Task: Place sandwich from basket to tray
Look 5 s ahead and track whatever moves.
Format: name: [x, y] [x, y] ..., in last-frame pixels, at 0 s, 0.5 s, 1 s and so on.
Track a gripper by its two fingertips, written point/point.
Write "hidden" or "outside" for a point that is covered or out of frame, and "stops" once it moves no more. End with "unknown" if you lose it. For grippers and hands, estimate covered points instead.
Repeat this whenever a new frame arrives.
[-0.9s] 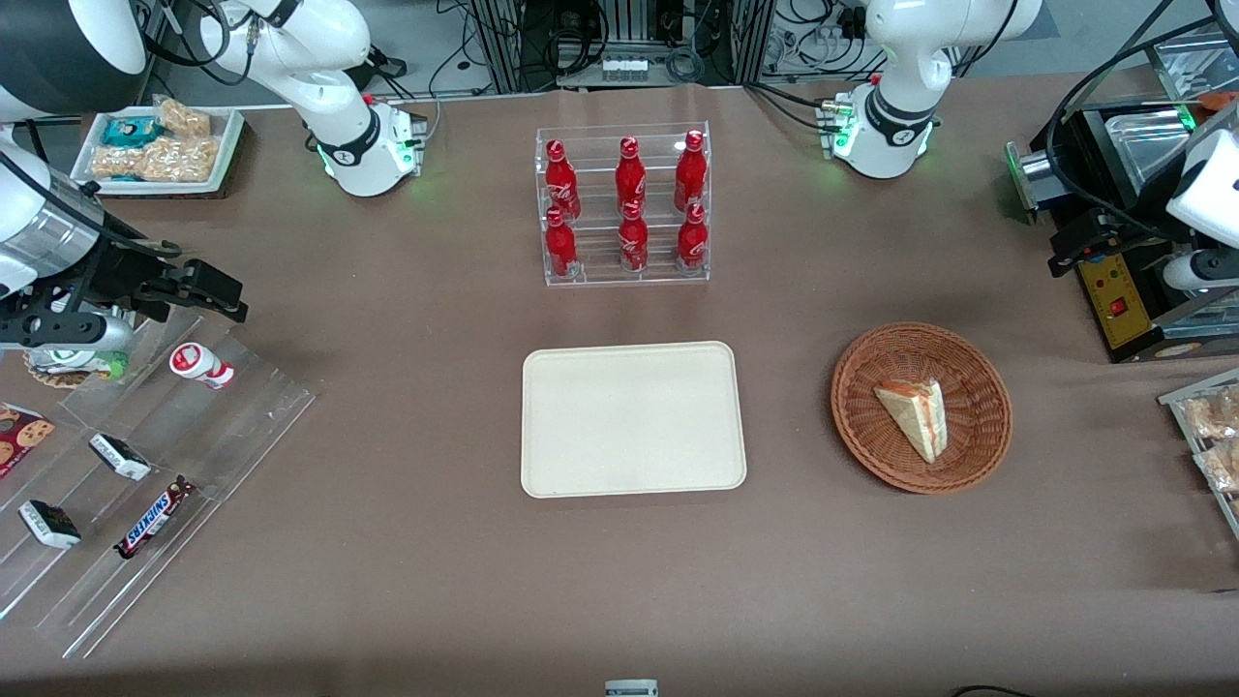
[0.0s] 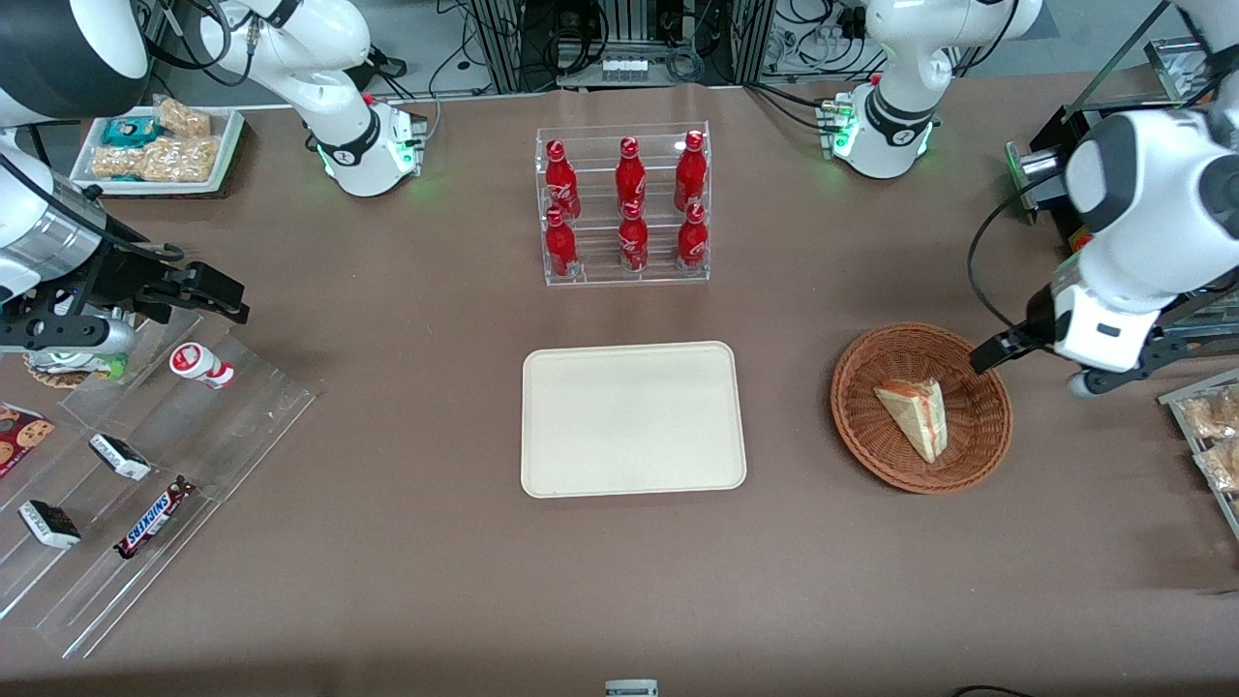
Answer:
triangular sandwich: [916, 416] [916, 416] [916, 416] [917, 419] [901, 420] [784, 408] [712, 413] [683, 420] [662, 420] stops
gripper: [978, 368]/[1031, 343] [943, 391]/[987, 360] [921, 407]/[960, 377] [904, 402]/[939, 377] [913, 403]/[928, 395] [800, 379]/[810, 376] [695, 375]/[704, 375] [676, 389]/[684, 388] [655, 392]/[665, 391] [642, 395]/[689, 388] [826, 434]/[884, 405]

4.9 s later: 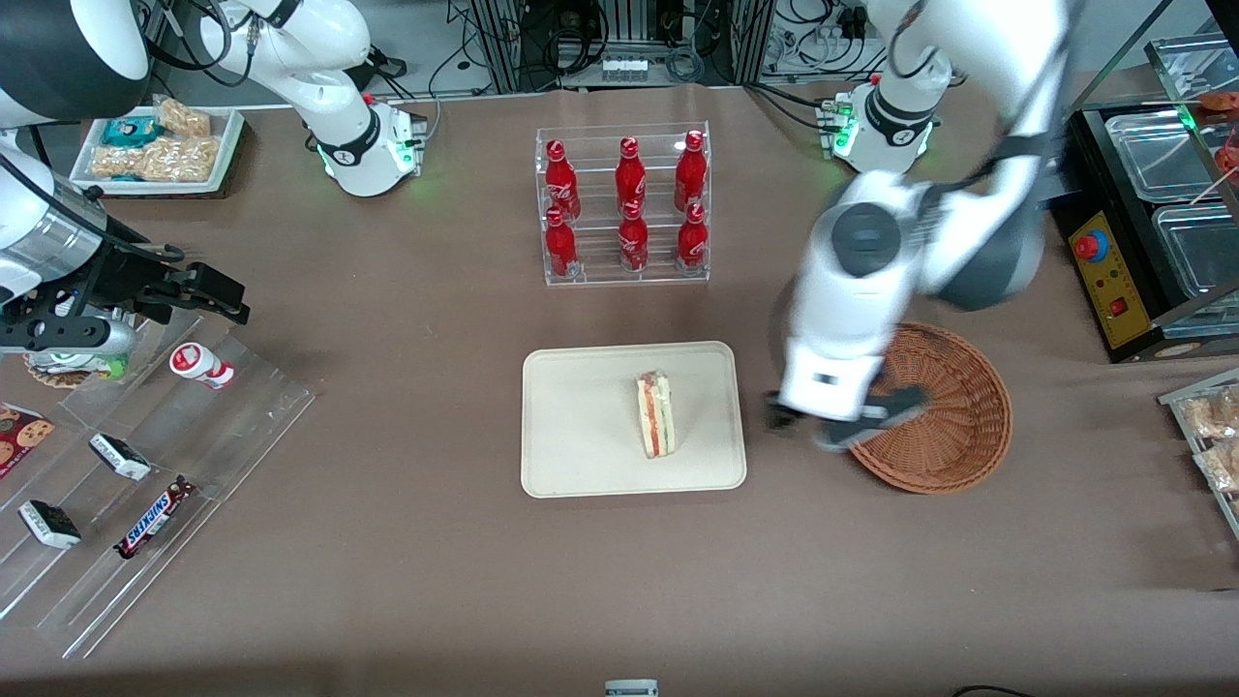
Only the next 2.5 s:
gripper: [788, 431]/[845, 404] [944, 389]/[1007, 364] [1012, 333]/[1081, 317] [1060, 319]/[1132, 303] stops

